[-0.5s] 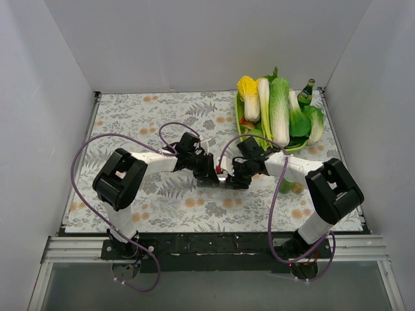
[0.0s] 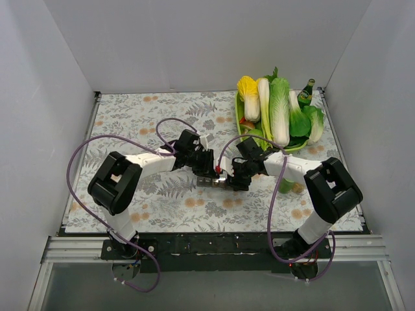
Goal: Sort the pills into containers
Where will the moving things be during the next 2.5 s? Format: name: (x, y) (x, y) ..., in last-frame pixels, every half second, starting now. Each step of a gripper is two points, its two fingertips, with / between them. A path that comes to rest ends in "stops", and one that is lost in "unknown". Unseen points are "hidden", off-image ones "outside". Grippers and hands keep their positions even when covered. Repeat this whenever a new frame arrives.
robot's left gripper: (215, 177)/(219, 177) (197, 159)/(212, 159) (167, 138)/(188, 139) (153, 134)/(175, 136) (148, 139)/(171, 141) (144, 143)/(166, 145)
robot's right gripper: (234, 190)/(233, 178) (235, 192)/(234, 173) (239, 143)/(248, 122) (263, 113)/(283, 99) (269, 118)/(290, 105) (280, 114)/(301, 104)

